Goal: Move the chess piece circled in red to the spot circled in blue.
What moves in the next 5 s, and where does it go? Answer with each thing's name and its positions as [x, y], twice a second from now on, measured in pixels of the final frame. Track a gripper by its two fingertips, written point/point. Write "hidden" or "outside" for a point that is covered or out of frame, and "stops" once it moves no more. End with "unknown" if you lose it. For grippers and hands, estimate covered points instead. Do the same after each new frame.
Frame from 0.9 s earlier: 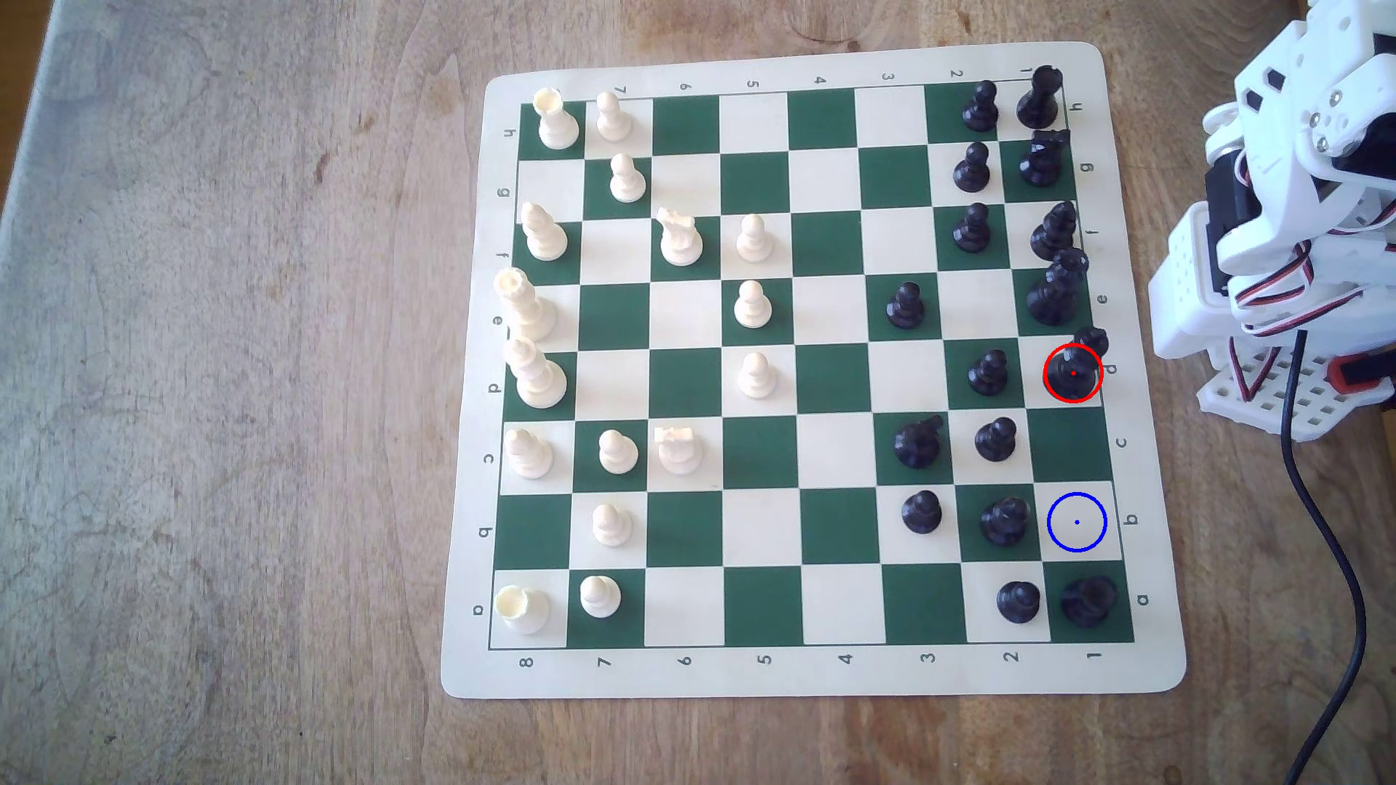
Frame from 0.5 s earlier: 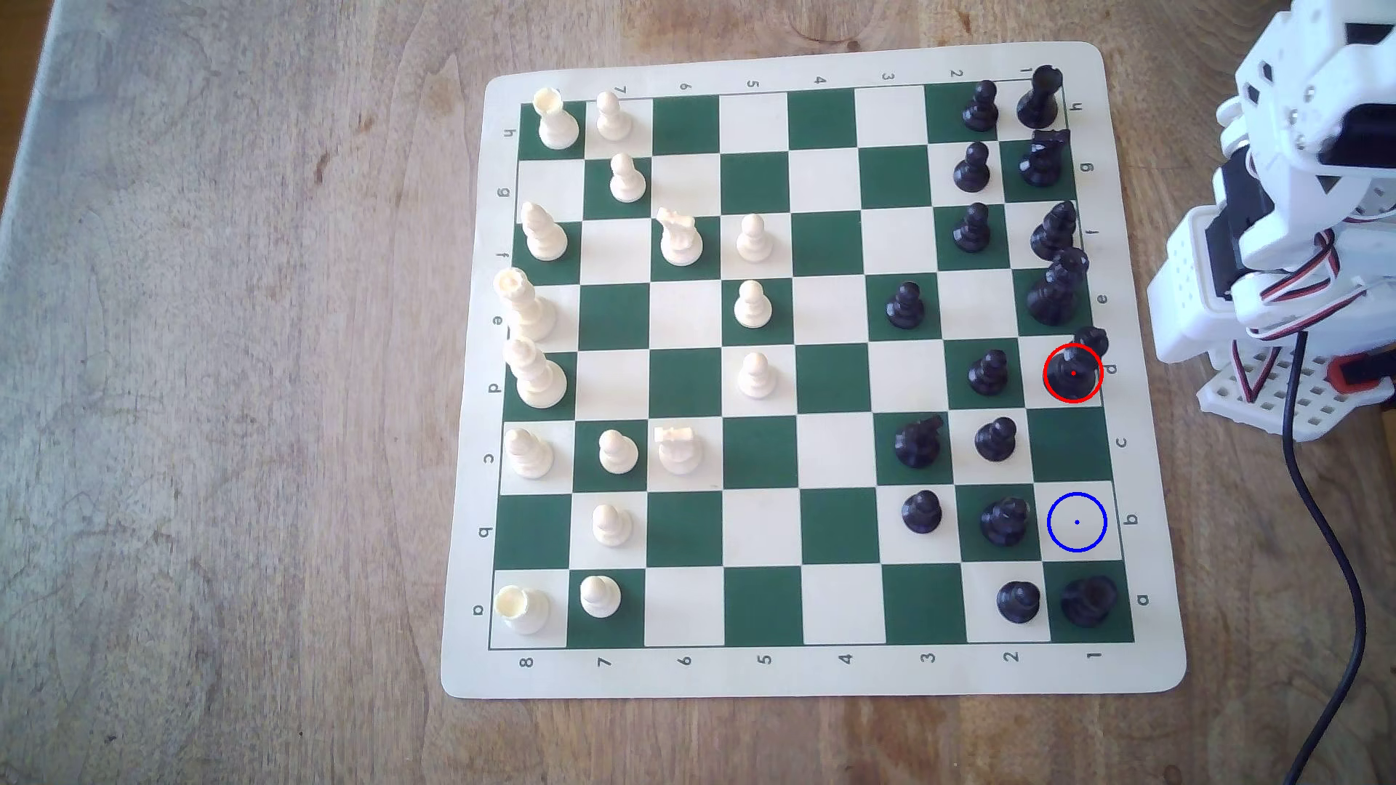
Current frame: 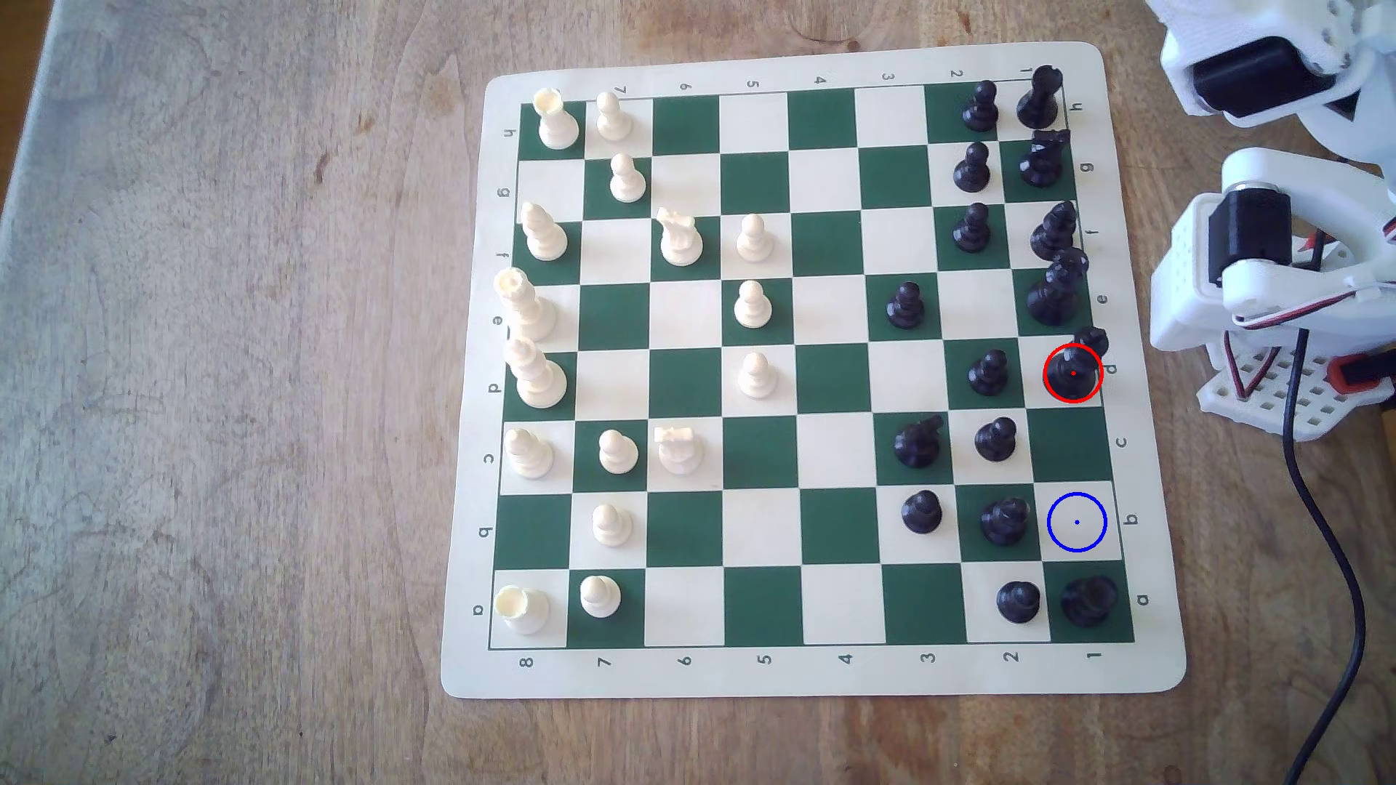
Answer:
gripper: outside [962, 109]/[962, 122] [1050, 246]/[1054, 258] [1092, 333]/[1115, 365] [1088, 310]/[1109, 341] [1083, 316]/[1111, 355] [1084, 326]/[1107, 359] [1078, 332]/[1095, 356] [1095, 332]/[1105, 346] [1098, 351]/[1109, 366] [1081, 462]/[1095, 476]

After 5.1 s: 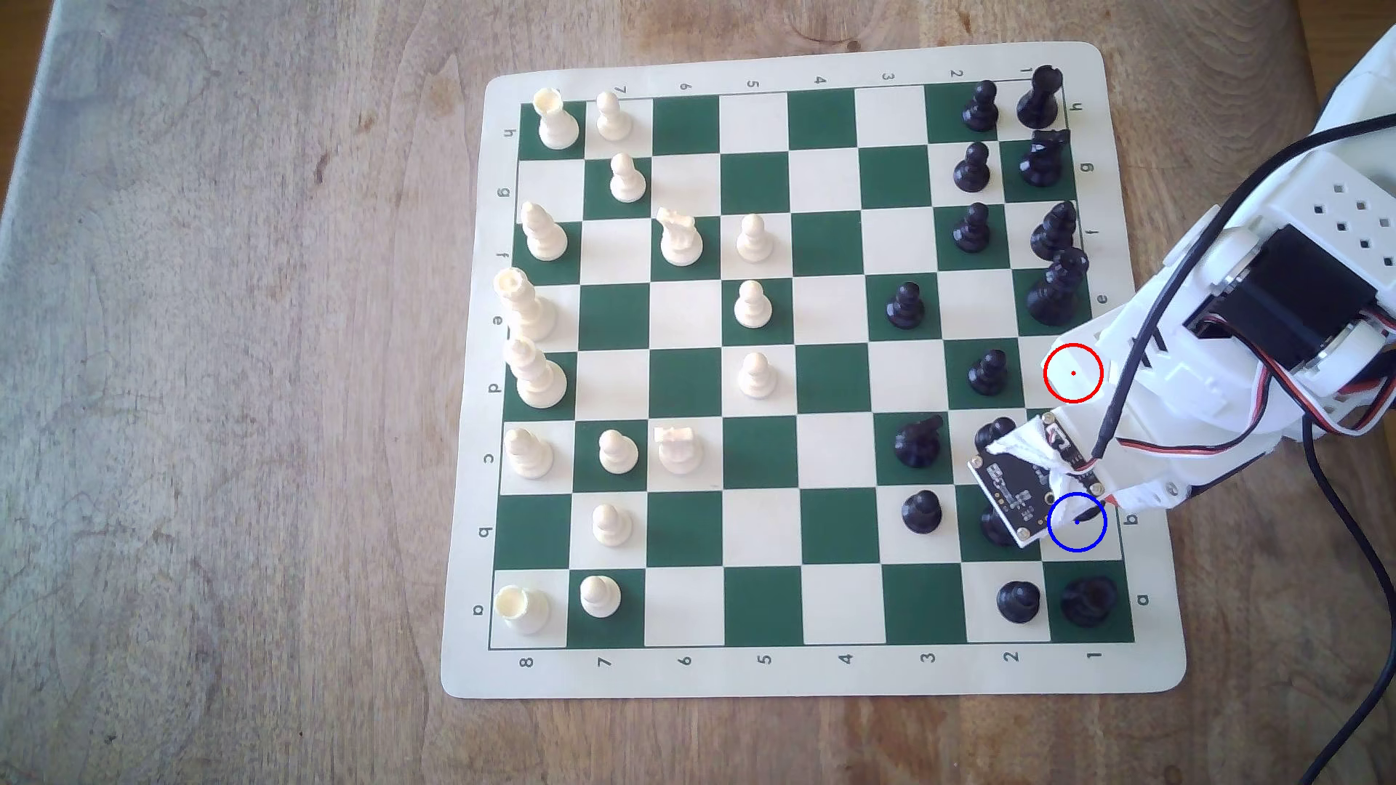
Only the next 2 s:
gripper: [1082, 475]/[1096, 488] [1084, 494]/[1098, 507] [1079, 500]/[1093, 513] [1086, 508]/[1100, 520] [1085, 518]/[1099, 530]

